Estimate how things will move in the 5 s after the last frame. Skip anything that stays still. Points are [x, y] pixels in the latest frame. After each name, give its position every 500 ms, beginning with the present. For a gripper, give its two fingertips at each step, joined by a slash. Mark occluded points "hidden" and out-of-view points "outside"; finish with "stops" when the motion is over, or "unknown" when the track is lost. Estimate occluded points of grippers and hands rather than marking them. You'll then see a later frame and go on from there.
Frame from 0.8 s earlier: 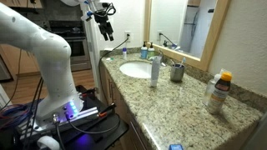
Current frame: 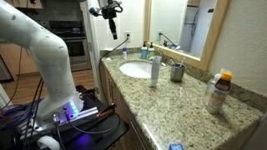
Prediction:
gripper: [116, 39]/[116, 37] [126, 36]/[126, 33] [139, 31]/[138, 29] [141, 33]/[139, 32] [147, 38]/[142, 36] [149, 40]/[143, 39] [154, 44]/[148, 42] [156, 47]/[151, 45] [159, 49]/[155, 47] [161, 51]/[157, 48] [163, 52]/[159, 49]

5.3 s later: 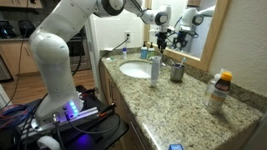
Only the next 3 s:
gripper: [162, 53]/[159, 50] [160, 53]/[158, 52] [158, 54]/[157, 53] [155, 56]/[153, 55] [154, 56]/[152, 56] [153, 54]/[148, 53] [157, 39]/[149, 39]

